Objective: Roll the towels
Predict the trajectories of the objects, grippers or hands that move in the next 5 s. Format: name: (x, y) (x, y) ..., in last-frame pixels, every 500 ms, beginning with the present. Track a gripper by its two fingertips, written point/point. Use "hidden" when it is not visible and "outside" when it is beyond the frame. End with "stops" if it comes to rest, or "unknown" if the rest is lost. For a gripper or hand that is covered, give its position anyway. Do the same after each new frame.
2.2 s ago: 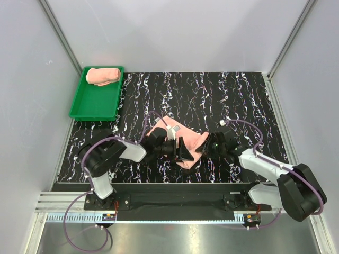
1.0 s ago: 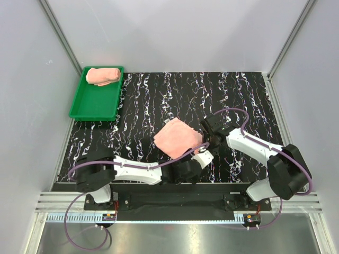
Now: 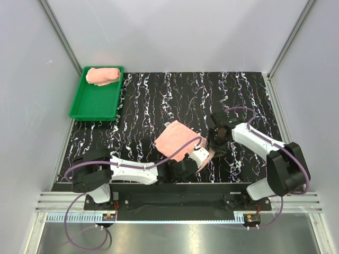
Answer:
pink towel with white tag: (185, 146) (189, 149) (185, 145) (182, 144) (182, 144) (182, 144) (181, 145) (176, 149) (175, 149) (176, 149) (180, 147)
robot's left gripper: (195, 167)/(196, 167) (194, 169)/(194, 170) (187, 162)/(188, 162) (187, 161)/(187, 161) (186, 160)/(186, 160) (185, 160)/(186, 160) (169, 156)/(181, 156) (177, 158)/(191, 169) (186, 161)/(198, 173) (187, 165)/(190, 168) (186, 163)/(189, 166)
robot's right gripper: (206, 153)/(215, 156) (221, 130)/(233, 136) (216, 132)/(227, 139) (197, 151)/(207, 158) (192, 148)/(202, 155) (193, 150)/(198, 153) (194, 150)/(197, 151) (191, 153)/(194, 154) (192, 153)/(196, 154) (192, 154)/(196, 155) (197, 150)/(207, 153)

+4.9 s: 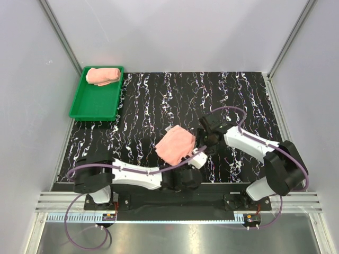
pink towel with white tag: (179, 147) (185, 147) (187, 147) (184, 142) (181, 141) (179, 140) (179, 140) (179, 142) (179, 144) (180, 143) (185, 143)
robot's left gripper: (186, 165)/(188, 167) (184, 165)/(187, 167) (180, 158)/(183, 160) (175, 152)/(178, 152) (173, 150)/(175, 150) (173, 149)/(175, 149) (169, 151)/(176, 148) (160, 149)/(174, 151) (174, 154)/(187, 165) (175, 154)/(185, 162) (180, 153)/(186, 158)
robot's right gripper: (195, 152)/(205, 154) (212, 142)/(226, 147) (222, 126)/(238, 133) (210, 136)/(223, 144) (190, 144)/(202, 150) (183, 139)/(193, 144) (181, 138)/(187, 141) (184, 142)/(190, 144) (183, 144)/(191, 147) (183, 145)/(192, 148) (186, 147)/(202, 151)

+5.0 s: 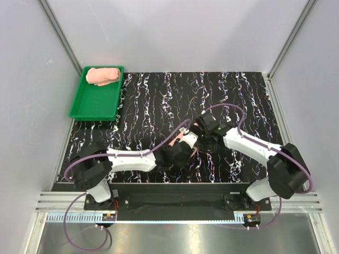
pink towel with white tag: (185, 143) (187, 143) (188, 142) (187, 141) (187, 141) (190, 137) (192, 132) (188, 129) (186, 129) (175, 123) (130, 99)
robot's left gripper: (180, 153)/(186, 158) (180, 151)/(186, 154) (182, 153)/(187, 155) (182, 152)/(187, 154) (179, 152)/(191, 157) (166, 136)/(178, 141) (178, 134)/(186, 136) (182, 131)/(186, 134) (183, 133)/(184, 134) (174, 128)/(176, 128) (128, 100)/(130, 99)
robot's right gripper: (186, 147)/(202, 151) (196, 135)/(212, 141) (192, 140)/(206, 147) (184, 138)/(195, 145) (185, 139)/(187, 141) (186, 136)/(189, 137) (187, 130)/(190, 131) (183, 127)/(184, 127) (183, 128)/(185, 128) (191, 123)/(203, 125) (201, 124)/(215, 128)

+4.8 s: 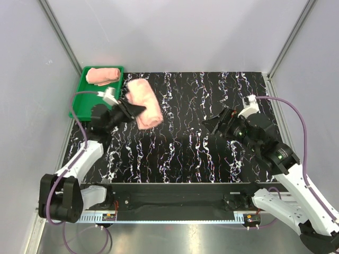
pink towel with white tag: (145, 104) (102, 88) (96, 81) (100, 86) (101, 85) (101, 86) stops
robot's left gripper: (143, 108)/(145, 107) (103, 93)/(105, 90) (95, 82)/(96, 79) (104, 90)/(104, 87) (106, 89)/(106, 83) (105, 96)/(106, 83) (99, 106)/(102, 92) (95, 107)/(100, 94) (88, 126)/(104, 115) (99, 130)/(117, 126) (98, 126)/(116, 123)
robot's right gripper: (203, 122)/(216, 126) (198, 131)/(211, 135) (192, 138)/(206, 142) (188, 138)/(202, 142) (188, 137)/(202, 141) (192, 136)/(206, 140) (197, 141)/(210, 144) (196, 141)/(210, 144) (191, 137)/(204, 140) stops

